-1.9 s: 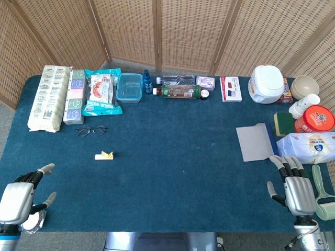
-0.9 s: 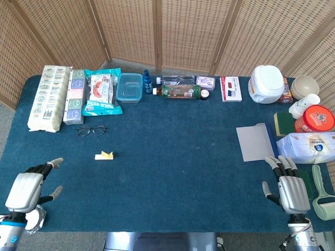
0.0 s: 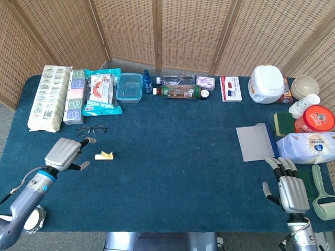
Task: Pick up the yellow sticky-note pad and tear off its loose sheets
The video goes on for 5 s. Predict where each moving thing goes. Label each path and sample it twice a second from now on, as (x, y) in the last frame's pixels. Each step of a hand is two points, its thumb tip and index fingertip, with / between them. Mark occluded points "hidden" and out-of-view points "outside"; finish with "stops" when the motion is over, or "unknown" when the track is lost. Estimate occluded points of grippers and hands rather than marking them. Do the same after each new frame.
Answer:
yellow sticky-note pad: (104, 157) (104, 157) (104, 157) (104, 157) (104, 157) (104, 157) (104, 157) (105, 158) (113, 157) (128, 158) (143, 161)
yellow sticky-note sheet: (107, 155) (107, 155) (107, 155) (107, 155) (107, 155) (107, 155) (106, 155) (107, 157) (116, 157) (130, 159) (145, 163)
left hand: (88, 163)/(95, 141) (88, 159)/(94, 146) (88, 161)/(93, 149) (96, 162)/(99, 152) (99, 159)/(101, 152) (100, 160)/(101, 153) (100, 160)/(101, 153) (100, 160)/(102, 154) (108, 157)/(111, 152) (122, 157)/(126, 153) (137, 159)/(142, 155)
right hand: (264, 183)/(266, 158) (265, 183)/(267, 159) (266, 184)/(267, 159) (266, 184)/(268, 160) (268, 185)/(270, 161) (269, 185)/(271, 161) (271, 186)/(273, 162) (270, 186)/(272, 162) (257, 180)/(259, 157) (238, 175)/(239, 152) (214, 175)/(211, 153)

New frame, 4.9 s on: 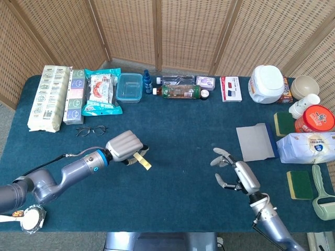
yellow sticky-note pad: (142, 161) (144, 161) (150, 165) (153, 166) (154, 167) stops
yellow sticky-note sheet: (144, 163) (146, 163) (152, 167) (155, 168) (155, 169) (155, 169) stops
left hand: (137, 159)/(141, 155) (138, 159)/(142, 155) (145, 163)/(149, 159) (147, 164)/(151, 160) (149, 165)/(153, 161) (149, 165)/(153, 162) stops
right hand: (216, 175)/(214, 150) (205, 174)/(200, 165) (186, 172)/(180, 161) (174, 177)/(166, 161) (167, 181)/(158, 164) (164, 181)/(156, 165) (163, 180)/(154, 166) (162, 180)/(154, 166) (161, 180)/(153, 167) (160, 180)/(153, 169) (159, 178)/(155, 174)

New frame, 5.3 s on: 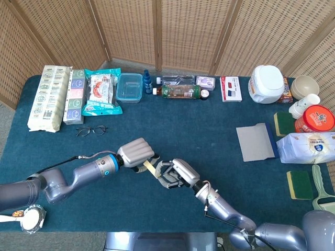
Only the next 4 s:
yellow sticky-note pad: (152, 169) (151, 169) (146, 169) (138, 166) (139, 157) (151, 155) stops
yellow sticky-note sheet: (154, 172) (154, 173) (159, 174) (167, 176) (178, 166) stops
left hand: (148, 167)/(151, 164) (146, 168)/(150, 164) (140, 167)/(144, 163) (133, 165)/(137, 161) (135, 157)/(138, 153) (143, 155)/(154, 144) (126, 156)/(141, 134) (65, 166)/(69, 139) (30, 192)/(27, 164)
right hand: (159, 178)/(157, 176) (158, 178)/(155, 176) (161, 176)/(159, 174) (167, 174)/(165, 172) (184, 167)/(177, 150) (196, 163)/(194, 135) (204, 159)/(203, 132) (227, 161)/(224, 139) (251, 174)/(250, 154)

